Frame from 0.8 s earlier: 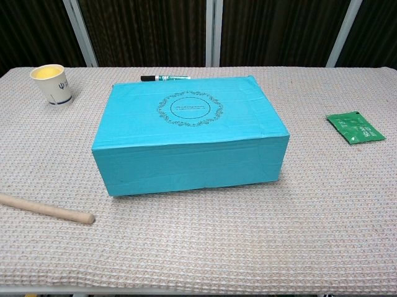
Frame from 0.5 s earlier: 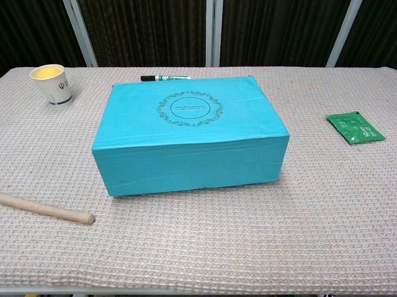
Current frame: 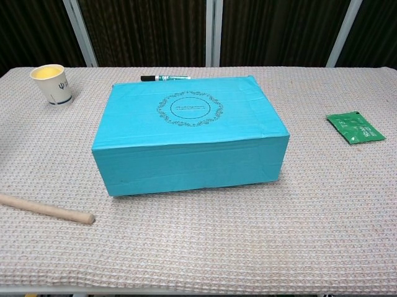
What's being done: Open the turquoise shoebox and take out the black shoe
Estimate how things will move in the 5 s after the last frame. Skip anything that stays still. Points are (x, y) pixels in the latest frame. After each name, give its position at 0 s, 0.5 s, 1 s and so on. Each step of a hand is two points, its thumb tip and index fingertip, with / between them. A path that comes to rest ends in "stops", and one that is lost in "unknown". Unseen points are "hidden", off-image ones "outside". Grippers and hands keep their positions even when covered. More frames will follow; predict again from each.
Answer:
turquoise shoebox: (190, 133) (190, 133) (190, 133) (197, 133) (212, 134) (217, 128) (220, 117) (210, 96) (198, 103) (195, 114) (196, 114)
black shoe: hidden hidden hidden hidden hidden hidden hidden (206, 121) (196, 114) (189, 114) (189, 115)
left robot hand: outside (25, 120)/(56, 60) (99, 135)/(138, 77) (109, 137)/(151, 77) (123, 128)/(148, 90) (125, 121)/(147, 88) (126, 109)/(141, 83) (124, 89)/(123, 69) (114, 83)/(109, 51) (85, 73)/(88, 36) (38, 64)/(51, 35)

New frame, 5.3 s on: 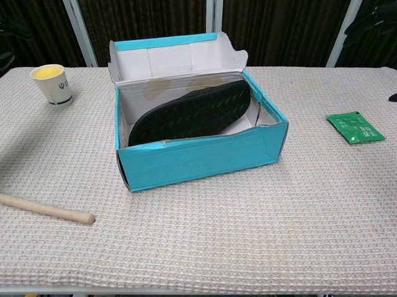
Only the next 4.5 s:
turquoise shoebox: (196, 114) (196, 114) (196, 114) (195, 115) (193, 121) (207, 121) stops
black shoe: (189, 116) (189, 116) (188, 114) (188, 117) (185, 122) (183, 92) (124, 48) (33, 94) (20, 121) (34, 141)
left robot hand: (14, 57)/(31, 37) (128, 90)/(149, 63) (167, 115)/(187, 80) (180, 129)/(197, 92) (183, 138)/(197, 105) (184, 102)/(195, 65) (140, 48)/(153, 10) outside outside outside

